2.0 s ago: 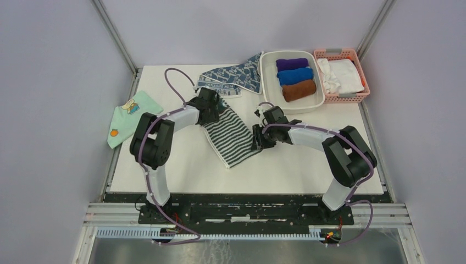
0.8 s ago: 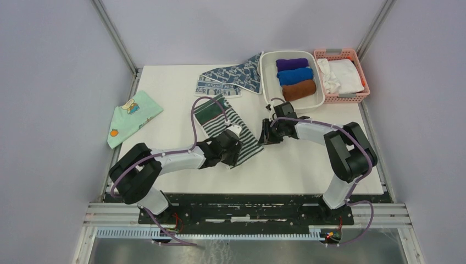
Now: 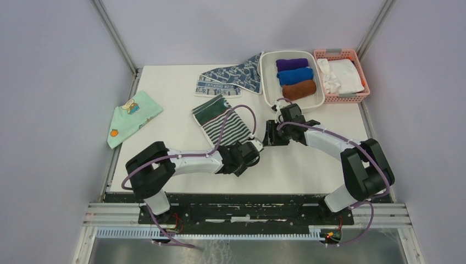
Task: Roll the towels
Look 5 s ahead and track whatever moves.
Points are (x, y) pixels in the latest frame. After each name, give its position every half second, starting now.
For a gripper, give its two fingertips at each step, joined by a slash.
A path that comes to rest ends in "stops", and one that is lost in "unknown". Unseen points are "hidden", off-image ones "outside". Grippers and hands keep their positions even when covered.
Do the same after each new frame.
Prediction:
robot's left gripper: (231, 159)/(239, 167) (233, 159)/(239, 166) (238, 163)/(239, 163) (244, 162)/(245, 162) (247, 163)/(248, 163) (248, 163)/(250, 164) (248, 160)/(256, 167) (248, 161)/(256, 169) (252, 162)/(252, 162) (247, 156)/(247, 156) (245, 155)/(245, 155)
robot's right gripper: (262, 144)/(270, 144) (263, 144)/(271, 144) (264, 144)/(273, 143) (262, 144)/(272, 146) (261, 144)/(272, 148) (264, 143)/(268, 144) (266, 143)/(267, 143) (267, 144)/(268, 144) (267, 142)/(268, 142) (264, 129)/(272, 133) (260, 138)/(267, 142)

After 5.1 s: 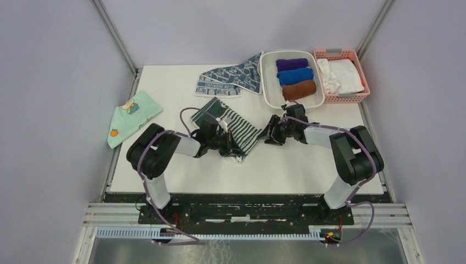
green and white striped towel: (227, 129) (226, 129) (225, 128) (225, 128) (229, 129) (237, 130) stops
robot's left gripper: (245, 155)/(245, 155) (244, 154)/(244, 154) (244, 153)/(244, 153) (244, 153)/(244, 153) (241, 154)/(242, 153) (229, 154)/(237, 155) (250, 155)/(259, 162) (247, 155)/(254, 163) (250, 152)/(257, 160) (253, 150)/(261, 158) (252, 153)/(258, 161)

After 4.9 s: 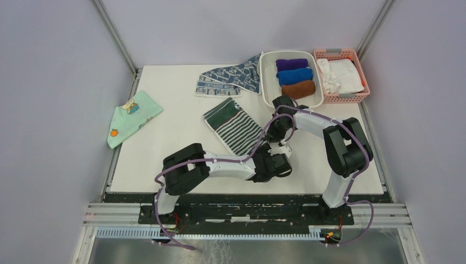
robot's left gripper: (252, 153)/(259, 161) (251, 152)/(257, 158) (250, 152)/(251, 153) (251, 152)/(251, 152) (253, 152)/(253, 152) (253, 152)/(253, 152) (250, 152)/(253, 151) (250, 152)/(260, 156) (253, 152)/(261, 160) (251, 150)/(257, 157) (251, 151)/(253, 152)
robot's right gripper: (264, 140)/(266, 141) (264, 140)/(266, 141) (263, 139)/(264, 140) (263, 125)/(272, 131) (261, 136)/(270, 143) (260, 132)/(267, 140) (265, 137)/(265, 137) stops

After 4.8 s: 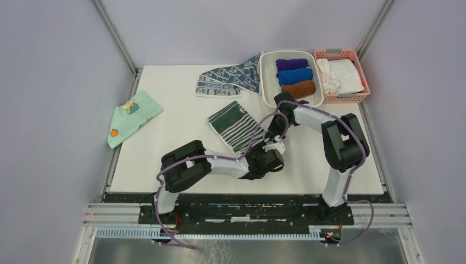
robot's left gripper: (250, 149)/(254, 153) (250, 150)/(252, 151) (253, 150)/(255, 150) (255, 152)/(257, 151) (252, 153)/(257, 151) (251, 153)/(264, 160) (256, 148)/(266, 157) (253, 150)/(262, 159) (250, 149)/(254, 152) (252, 147)/(253, 147) (256, 148)/(257, 148)
robot's right gripper: (265, 140)/(266, 140) (263, 126)/(272, 132) (261, 133)/(270, 141) (258, 132)/(266, 140) (264, 138)/(266, 139) (265, 140)/(267, 141) (265, 140)/(267, 141) (264, 140)/(266, 141) (262, 138)/(264, 139) (259, 126)/(270, 133) (258, 130)/(270, 140)

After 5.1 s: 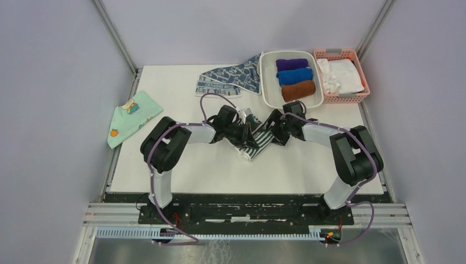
robot's left gripper: (257, 149)/(258, 149) (257, 150)/(259, 149) (246, 149)/(258, 151) (252, 143)/(265, 152) (251, 146)/(260, 156) (250, 146)/(253, 149) (251, 142)/(255, 143) (256, 144)/(258, 144) (249, 148)/(259, 148) (250, 144)/(266, 153) (252, 145)/(264, 156)

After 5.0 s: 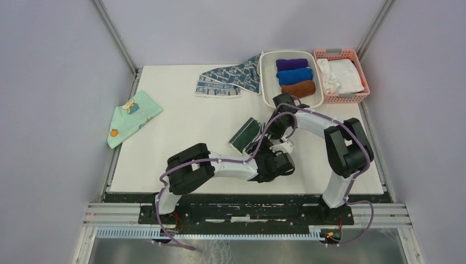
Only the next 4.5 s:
robot's left gripper: (252, 144)/(264, 155) (253, 148)/(256, 150) (249, 144)/(252, 145) (250, 146)/(253, 146) (248, 148)/(255, 147) (244, 144)/(258, 149) (249, 143)/(262, 153) (247, 145)/(255, 151) (247, 144)/(254, 146) (251, 147)/(257, 147)
robot's right gripper: (263, 134)/(268, 138) (262, 134)/(267, 137) (258, 126)/(270, 134) (256, 126)/(266, 135) (258, 130)/(264, 135) (259, 132)/(265, 136) (259, 132)/(265, 136) (256, 131)/(264, 136) (254, 126)/(266, 135) (253, 129)/(264, 138)

